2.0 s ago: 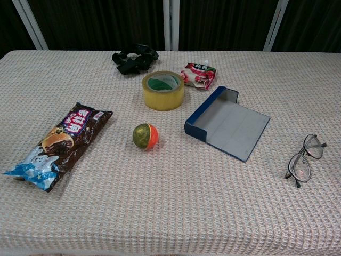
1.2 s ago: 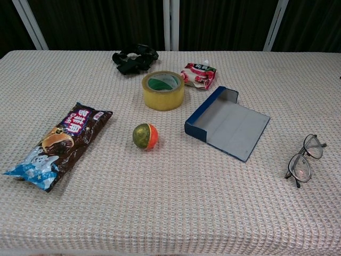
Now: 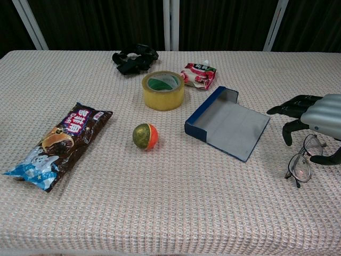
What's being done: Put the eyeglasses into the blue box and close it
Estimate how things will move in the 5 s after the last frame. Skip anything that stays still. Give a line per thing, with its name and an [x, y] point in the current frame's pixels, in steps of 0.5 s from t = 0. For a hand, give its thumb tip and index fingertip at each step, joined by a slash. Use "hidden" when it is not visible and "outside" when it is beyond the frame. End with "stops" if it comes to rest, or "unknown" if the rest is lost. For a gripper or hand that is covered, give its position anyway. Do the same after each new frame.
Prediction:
eyeglasses: [306, 159] [306, 159] [307, 157] [273, 136] [242, 121] [226, 118] [219, 116] [219, 117] [219, 117] [219, 117] [216, 118]
robot hand: [311, 159]/[289, 144] [306, 156]/[299, 150] [307, 153]/[304, 150] [275, 133]/[272, 131] [244, 118]/[242, 116] [228, 115]/[224, 112] [221, 114]/[216, 110] [225, 115]/[210, 101] [235, 117]/[199, 76] [225, 116]/[187, 81] [215, 115]/[178, 80]

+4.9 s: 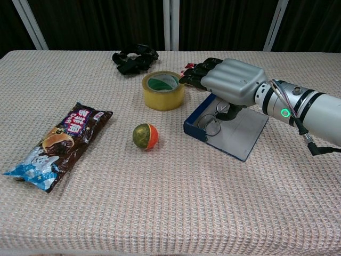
eyeglasses: [217, 118] [210, 117] [207, 116] [207, 116] [207, 116] [204, 115] [200, 113] [209, 117] [232, 124] [230, 129] hidden
blue box: [225, 123] [224, 123] [223, 123] [223, 123] [222, 123] [220, 122] [212, 119] [217, 120] [241, 124] [233, 127] [222, 126]
robot hand: [217, 116]/[180, 81] [206, 113]/[170, 78] [220, 111]/[184, 71] [280, 134]/[236, 95] [268, 142]/[226, 105] [253, 138]/[216, 111] [242, 134]/[221, 122] [239, 128]/[236, 126] [268, 128]/[261, 123] [253, 124]/[249, 121] [234, 119]/[220, 107]

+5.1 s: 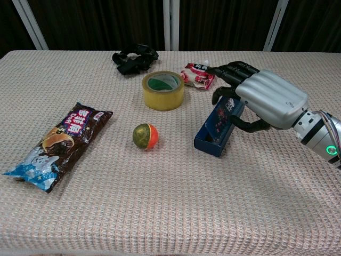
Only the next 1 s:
robot hand: [231, 118]/[214, 103] [230, 103]/[207, 49] outside

